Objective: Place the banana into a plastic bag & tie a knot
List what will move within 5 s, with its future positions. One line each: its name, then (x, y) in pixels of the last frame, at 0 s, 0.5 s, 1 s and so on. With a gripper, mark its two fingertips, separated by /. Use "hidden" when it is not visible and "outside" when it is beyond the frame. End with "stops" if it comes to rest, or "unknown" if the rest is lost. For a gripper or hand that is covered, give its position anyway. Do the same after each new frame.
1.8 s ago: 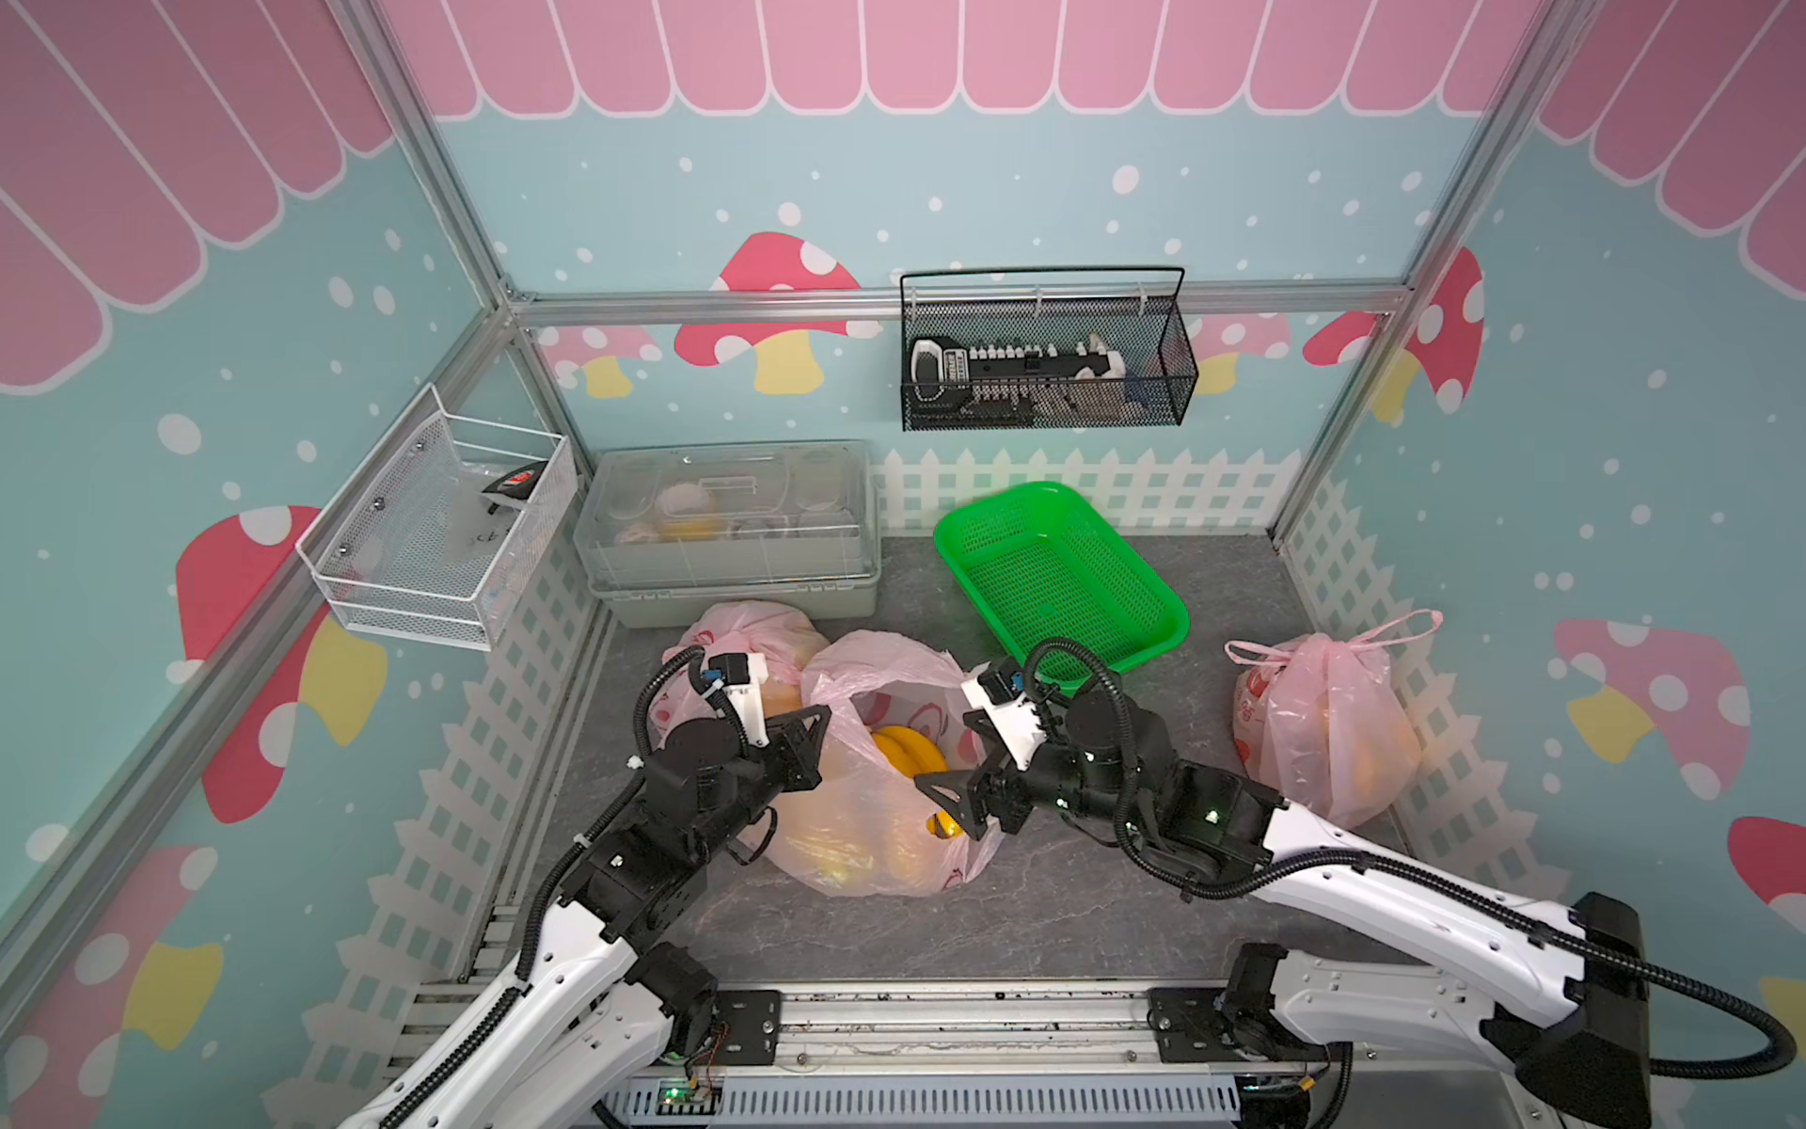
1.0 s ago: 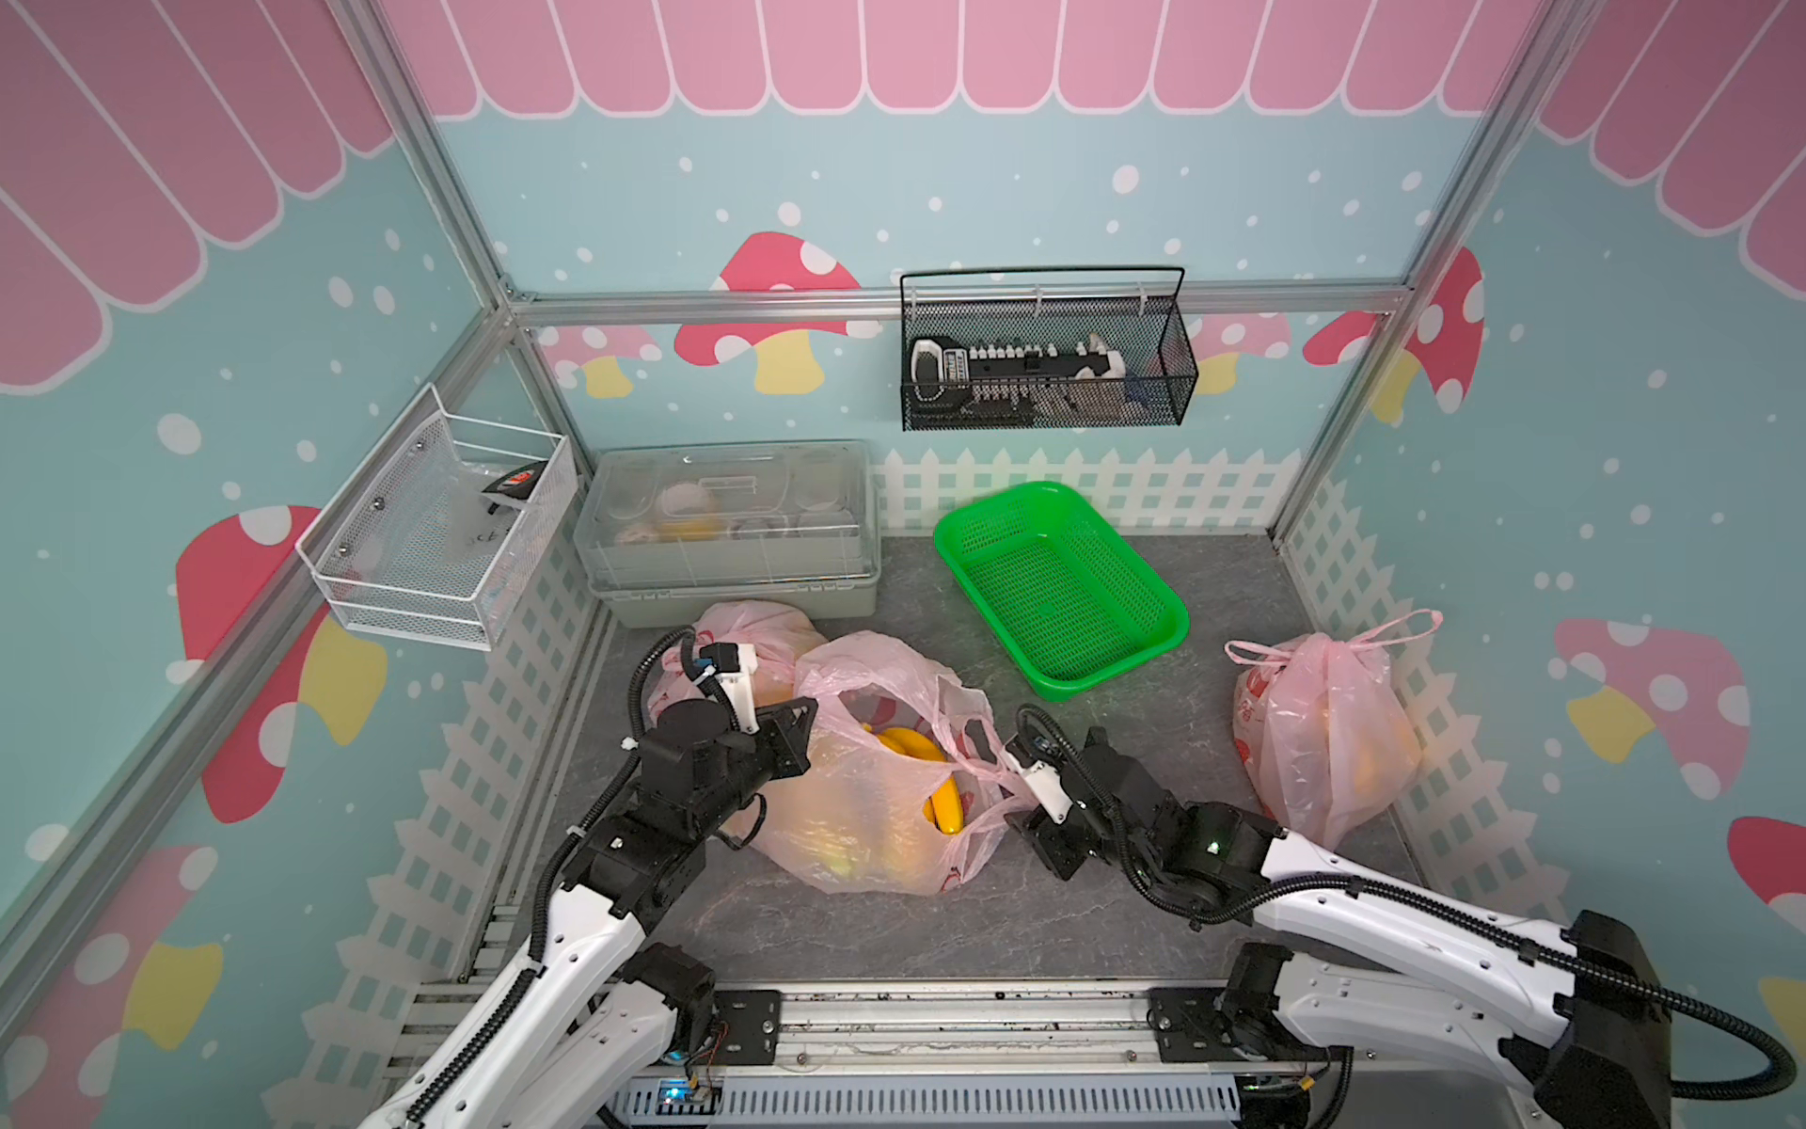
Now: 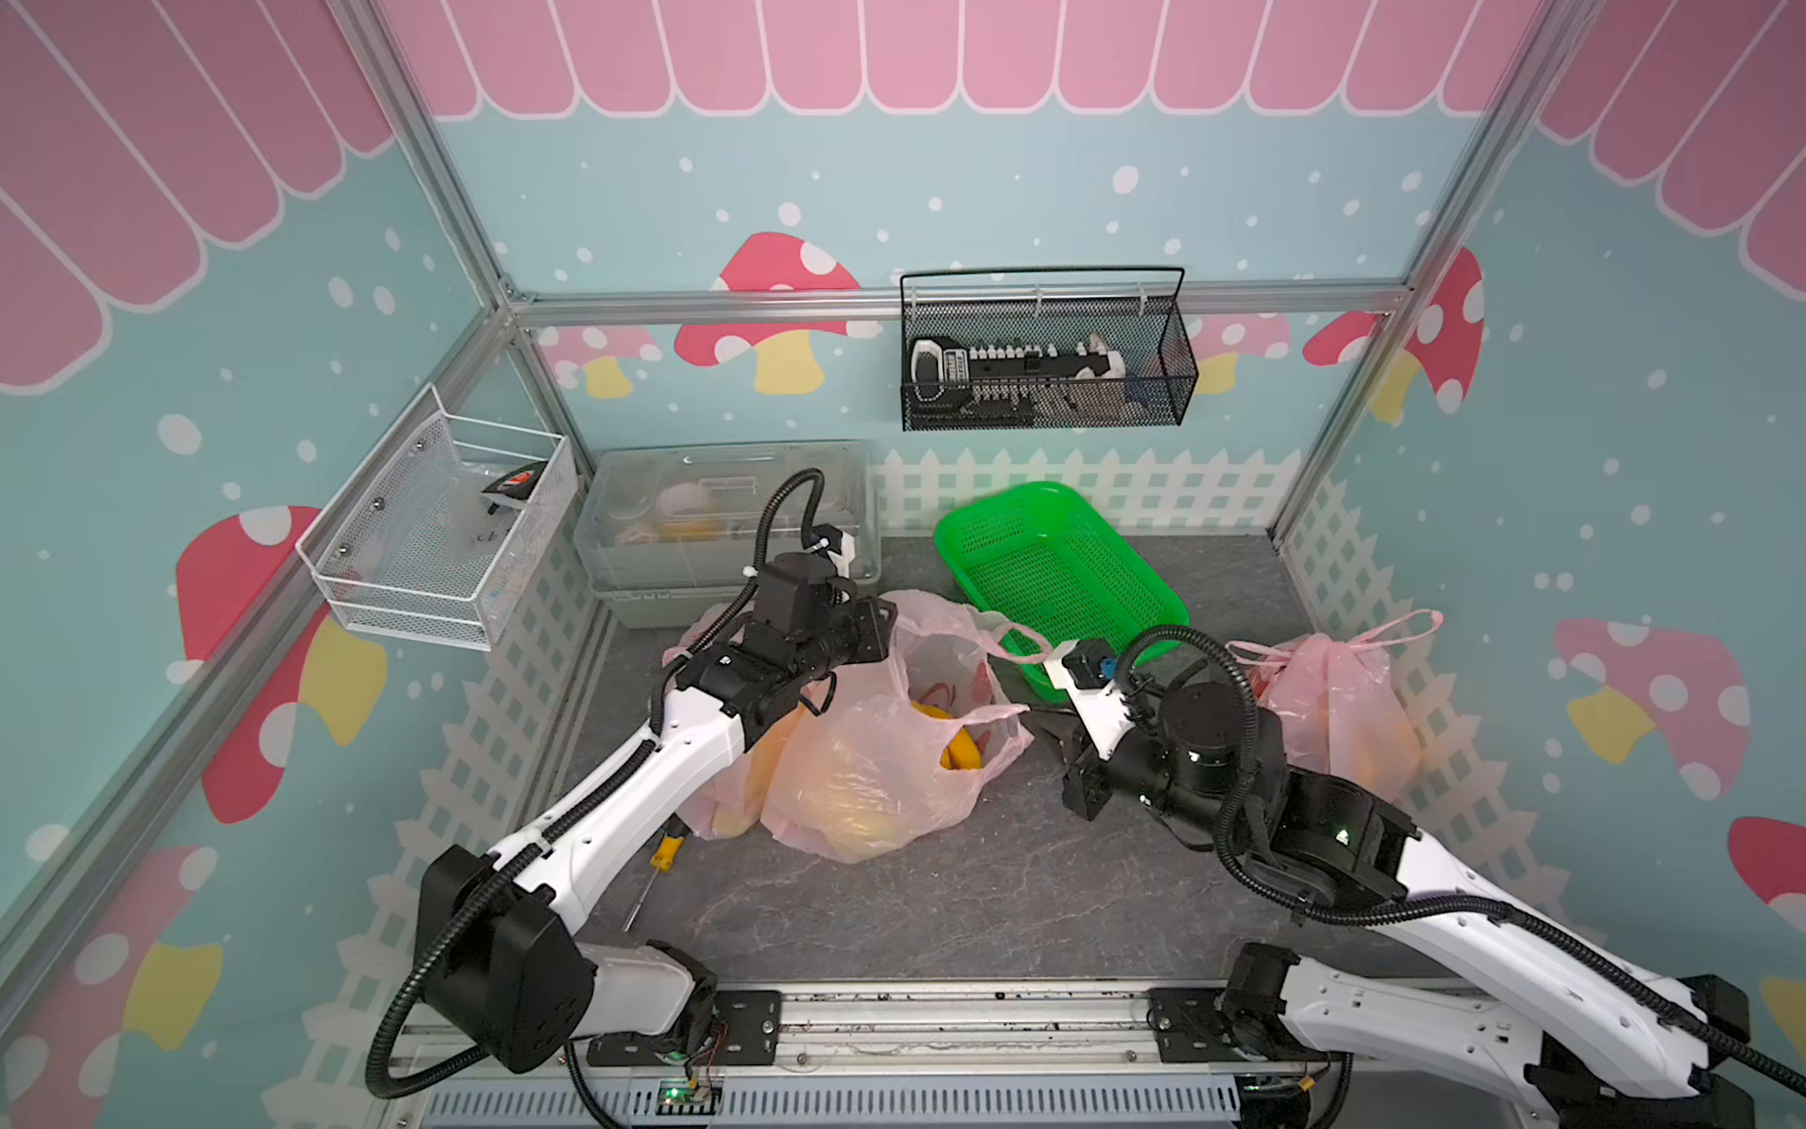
pink plastic bag: (886, 731) (880, 732) (875, 733) (869, 734) (871, 735) (874, 736) (873, 736) (883, 744) (904, 765) (906, 777) (908, 780)
yellow banana: (945, 739) (936, 733) (926, 726) (917, 720) (920, 723) (924, 726) (922, 724) (940, 737) (974, 773) (973, 785) (971, 790)
robot's left gripper: (873, 612)/(895, 610) (774, 641)/(827, 659) (894, 682)/(929, 712) (925, 675)/(933, 681) (916, 682)/(918, 683) (902, 687)/(903, 688) (899, 684)/(900, 685) (914, 636)/(915, 636) (983, 727)/(984, 728) (972, 744)/(980, 754) (965, 735)/(979, 753)
robot's right gripper: (1019, 716)/(1020, 716) (922, 678)/(922, 678) (904, 664)/(904, 664) (891, 648)/(892, 648) (937, 644)/(948, 636) (995, 692)/(1025, 653) (994, 691)/(1002, 679) (972, 706)/(972, 705) (969, 715)/(969, 715) (968, 724)/(968, 724) (955, 737)/(955, 737)

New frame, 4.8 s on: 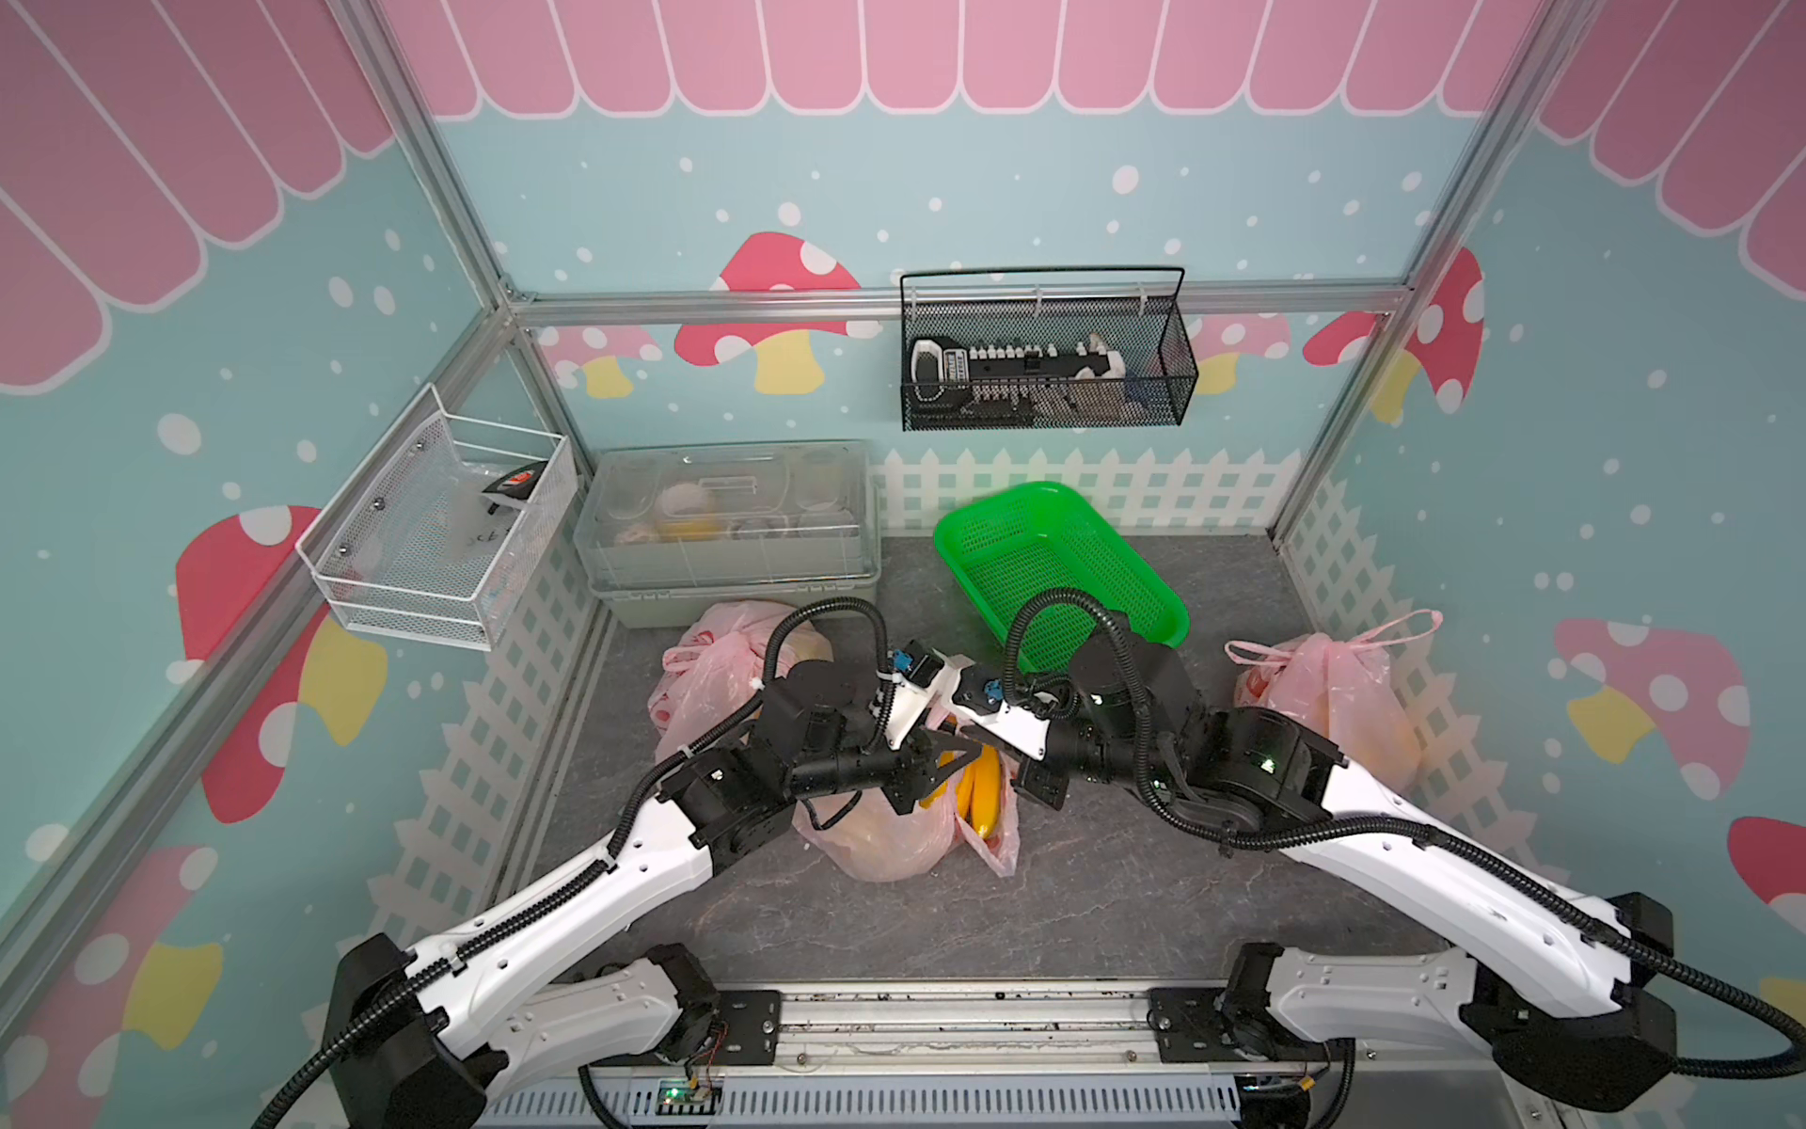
robot's left gripper: (968, 736)/(979, 750) (957, 731)/(975, 755) (968, 708)/(990, 735) (969, 709)/(988, 735) (974, 712)/(977, 715) (972, 732)/(974, 736) (981, 753)/(983, 757) (965, 738)/(970, 746) (950, 723)/(951, 724) (947, 721)/(948, 722) (935, 722)/(936, 723)
robot's right gripper: (964, 731)/(964, 730) (944, 732)/(944, 731) (937, 729)/(937, 729) (922, 739)/(922, 739) (951, 754)/(960, 730) (985, 713)/(1000, 685) (963, 715)/(975, 690) (971, 707)/(971, 707) (986, 723)/(986, 723) (972, 778)/(972, 778) (936, 760)/(936, 760)

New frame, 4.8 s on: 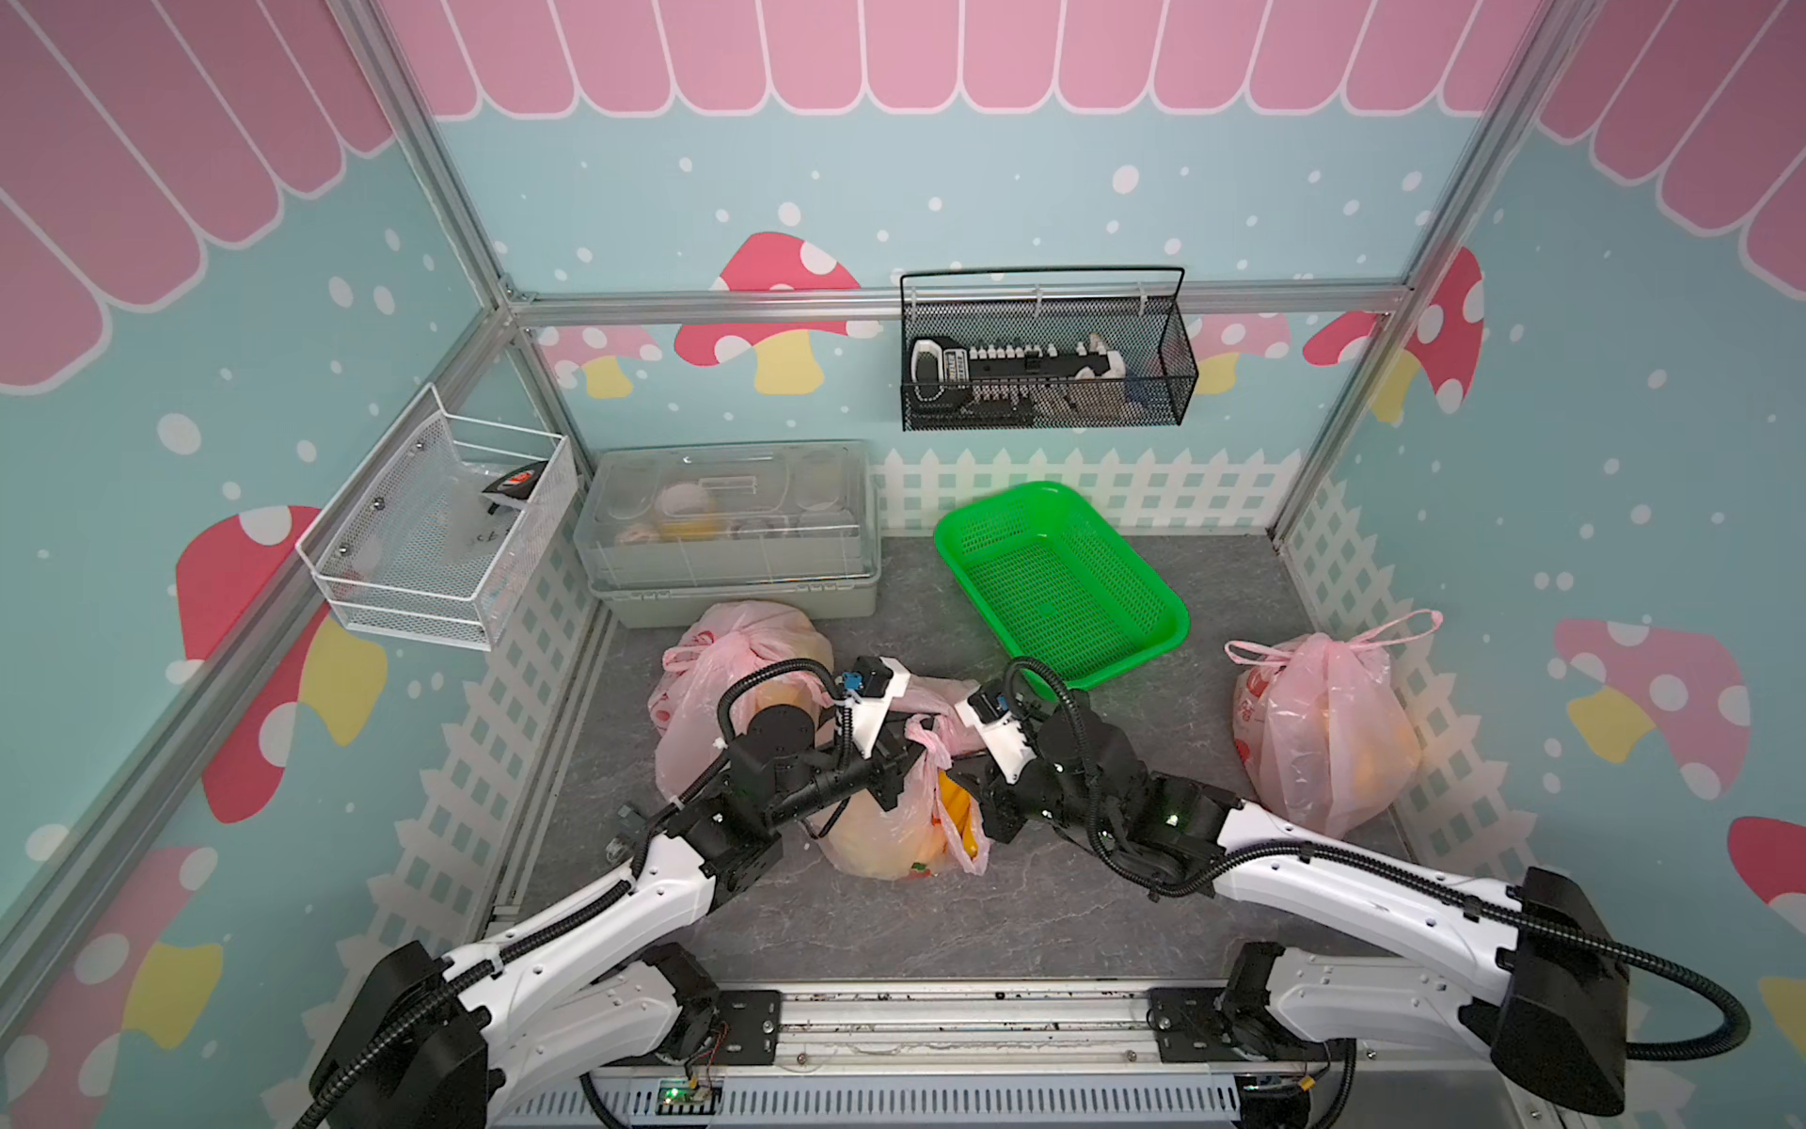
robot's left gripper: (942, 721)/(943, 722) (923, 728)/(925, 730) (900, 725)/(913, 736) (905, 735)/(928, 759) (908, 722)/(931, 740) (925, 727)/(947, 749) (935, 735)/(941, 741) (928, 732)/(933, 737) (933, 752)/(938, 758) (939, 760)/(943, 766) (909, 741)/(933, 771)
robot's right gripper: (946, 771)/(946, 771) (929, 744)/(929, 744) (946, 748)/(946, 748) (950, 736)/(950, 736) (943, 754)/(943, 754) (937, 768)/(938, 767) (932, 774)/(932, 774) (956, 779)/(981, 737) (938, 786)/(955, 734) (931, 782)/(935, 764) (948, 753)/(948, 752)

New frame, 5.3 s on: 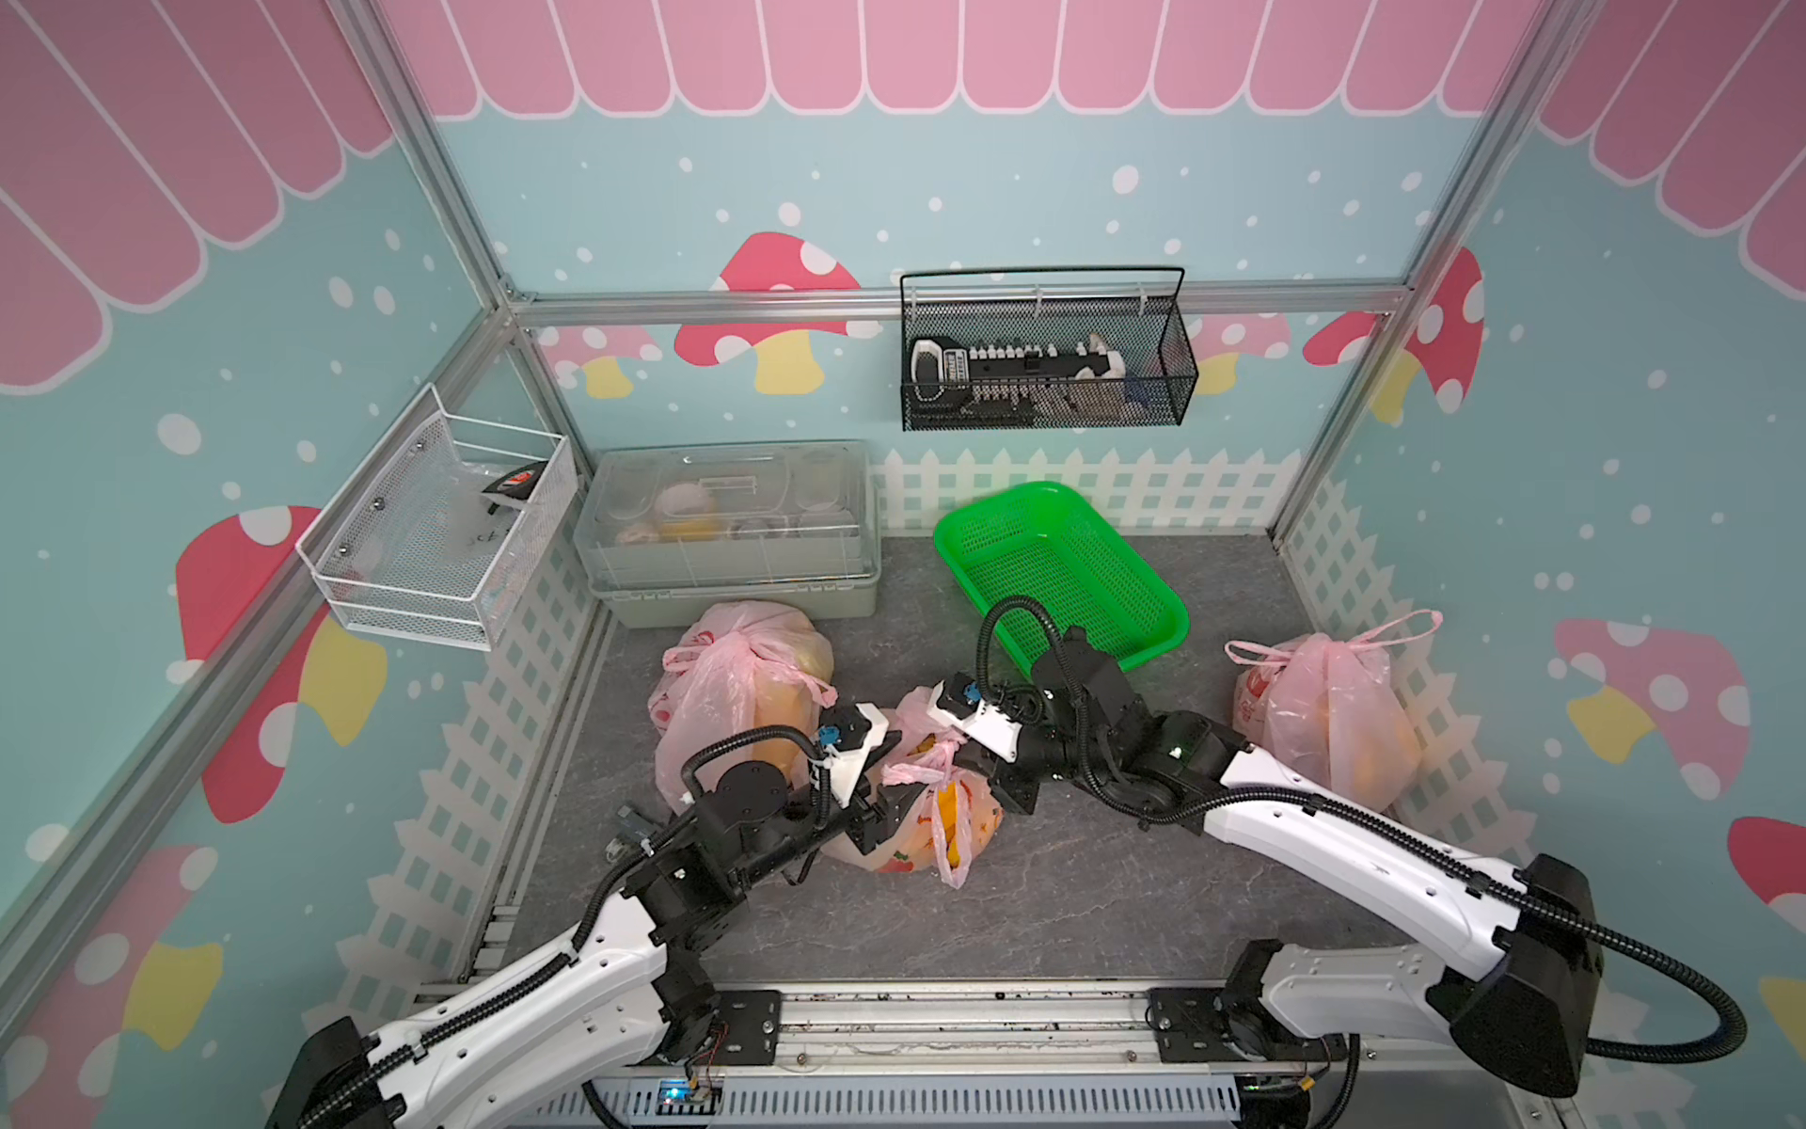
robot's left gripper: (905, 738)/(934, 771) (920, 754)/(936, 771) (923, 753)/(927, 757) (955, 759)/(965, 771) (924, 744)/(953, 778) (875, 718)/(901, 736) (917, 729)/(947, 760) (910, 726)/(942, 759) (901, 726)/(926, 748) (919, 732)/(945, 758) (940, 738)/(950, 748)
robot's right gripper: (944, 757)/(945, 757) (942, 751)/(942, 751) (959, 714)/(959, 714) (930, 703)/(930, 703) (941, 695)/(941, 695) (936, 704)/(936, 704) (933, 712)/(933, 712) stops

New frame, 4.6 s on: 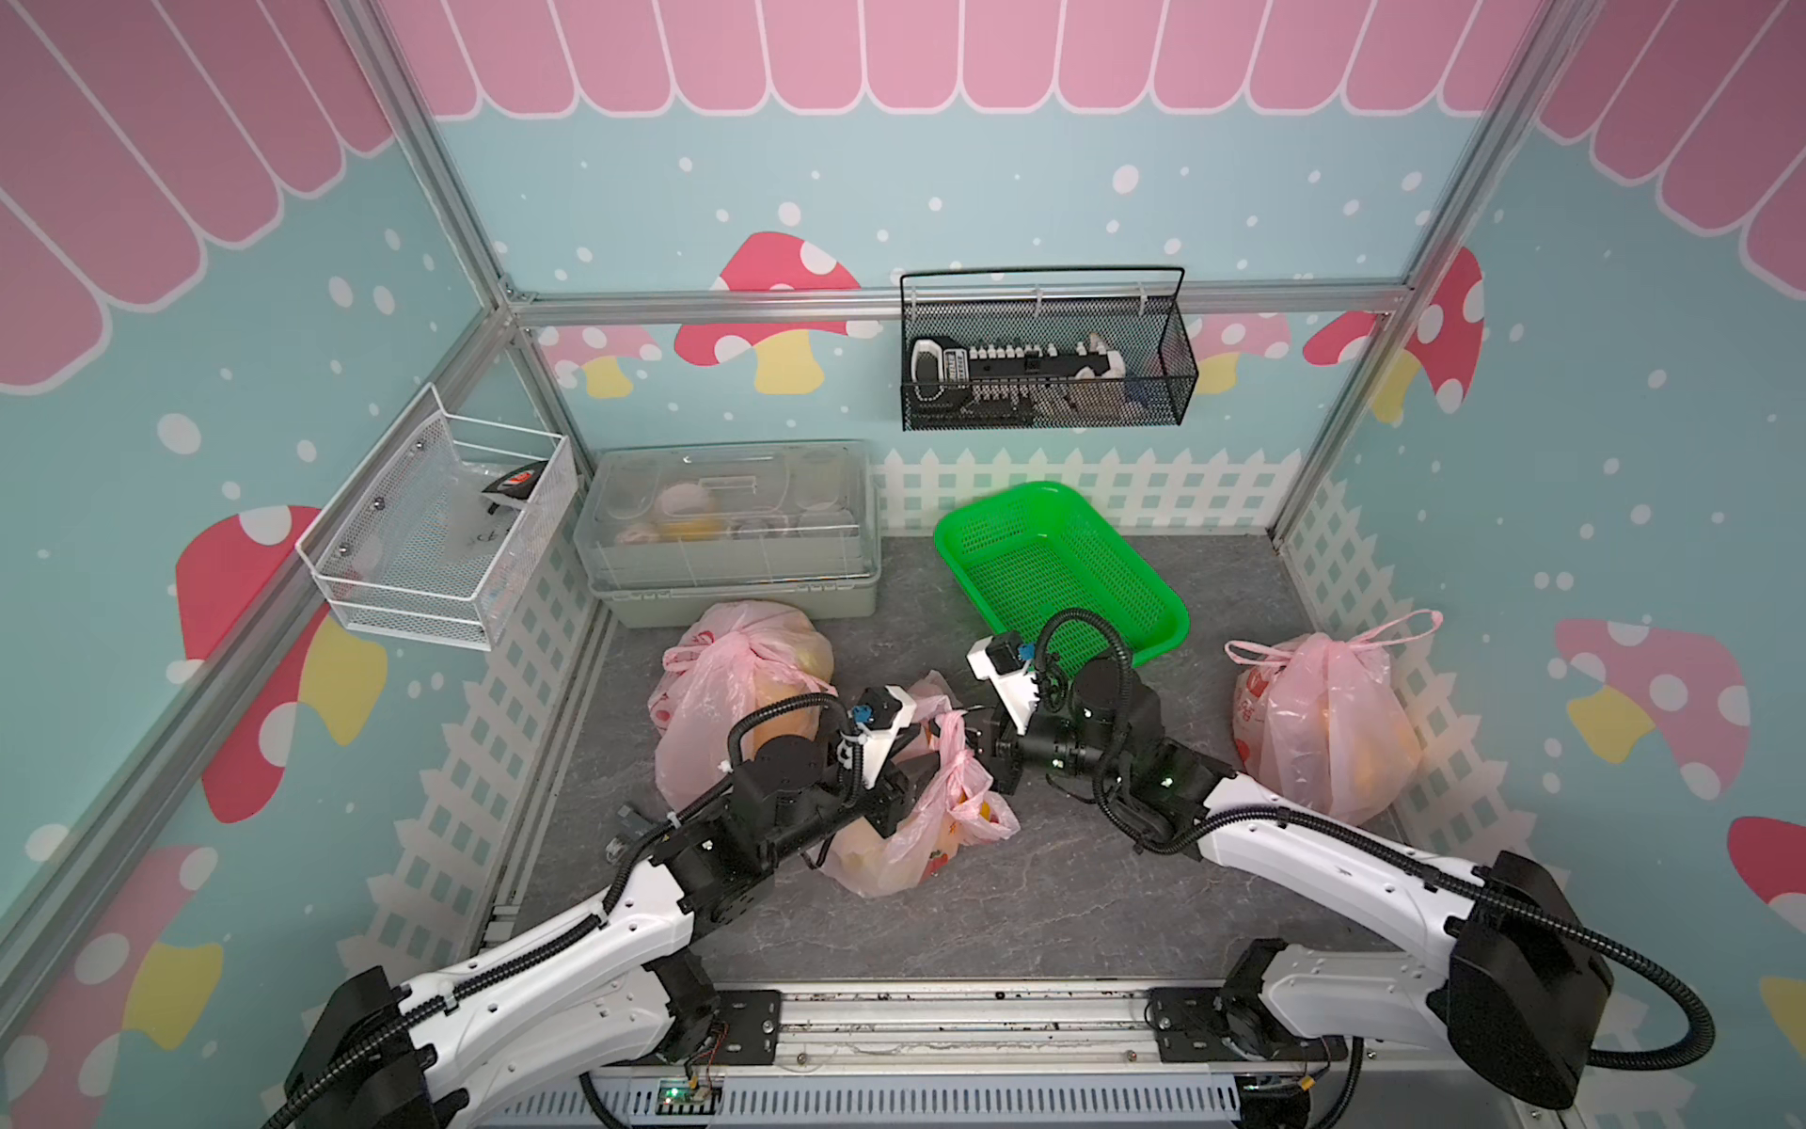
robot's left gripper: (924, 730)/(947, 755) (943, 741)/(947, 745) (935, 732)/(936, 733) (923, 713)/(925, 714) (922, 712)/(923, 713) (887, 718)/(888, 719) (835, 703)/(837, 704) (821, 724)/(822, 724) (826, 703)/(827, 703) (739, 679)/(813, 669) (666, 704)/(741, 685)
robot's right gripper: (930, 726)/(930, 726) (929, 725)/(929, 725) (955, 731)/(972, 710) (978, 780)/(1005, 743) (957, 783)/(980, 757) (1008, 741)/(1009, 741) (1025, 735)/(1026, 735) (1061, 736)/(1061, 736) (1057, 723)/(1066, 721) (1094, 706)/(1156, 692) (1189, 717)/(1260, 724)

